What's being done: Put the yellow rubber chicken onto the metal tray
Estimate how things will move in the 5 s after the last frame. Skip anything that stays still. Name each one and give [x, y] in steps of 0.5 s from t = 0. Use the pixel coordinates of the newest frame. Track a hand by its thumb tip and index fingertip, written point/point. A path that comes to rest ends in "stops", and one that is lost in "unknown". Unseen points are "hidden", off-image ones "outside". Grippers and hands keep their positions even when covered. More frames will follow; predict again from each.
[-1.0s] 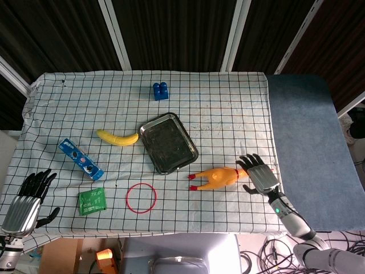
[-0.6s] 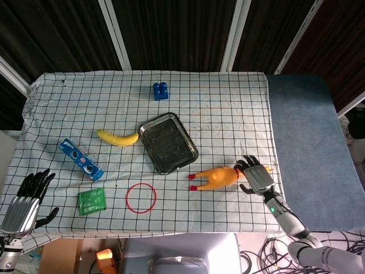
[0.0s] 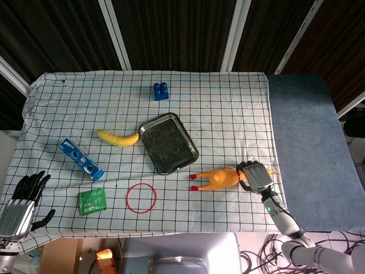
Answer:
yellow rubber chicken: [229, 178] [226, 175] [216, 176] [189, 173] [167, 170] [155, 171] [147, 174] [148, 176] [149, 176] [154, 172] [153, 172]
left robot hand: [54, 210]/[50, 175] [55, 210]/[51, 175] [72, 211]/[72, 177] [105, 209]/[106, 171] [121, 199]/[120, 159] [129, 194]/[127, 154] [132, 188]/[129, 150] [136, 189]/[135, 169] [137, 191]/[136, 170] [135, 193]/[133, 157] [133, 188]/[132, 162]
right robot hand: [241, 180]/[238, 170] [238, 179]/[234, 172] [229, 180]/[225, 170] [203, 176]/[197, 165] [181, 172]/[174, 160] [167, 173]/[160, 161] [157, 175]/[151, 163] [159, 174]/[153, 162] [161, 173]/[155, 162] [164, 171]/[159, 158] [163, 171]/[158, 159]

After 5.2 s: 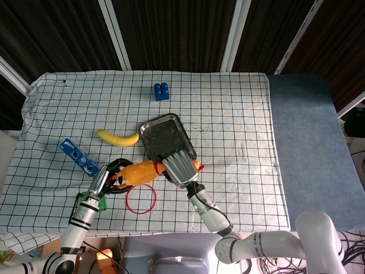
yellow rubber chicken: [152, 172] [153, 172] [165, 170] [174, 152] [169, 147] [171, 155] [175, 156] [176, 156] stops
left robot hand: [132, 186]/[132, 164] [132, 187]/[132, 166] [110, 183]/[101, 147] [80, 181]/[66, 145] [75, 182]/[60, 147] [75, 182]/[61, 148] [75, 182]/[61, 148] [74, 180]/[61, 148] [72, 179]/[60, 148] [64, 184]/[53, 153] [52, 195]/[44, 164]
right robot hand: [163, 171]/[158, 159] [164, 172]/[159, 159] [179, 170]/[172, 153] [189, 155]/[184, 139] [185, 153]/[180, 136] [183, 157]/[180, 129] [185, 159]/[182, 124] [187, 159]/[185, 124] [192, 159]/[187, 125] [213, 163]/[206, 129] [250, 176]/[247, 139]

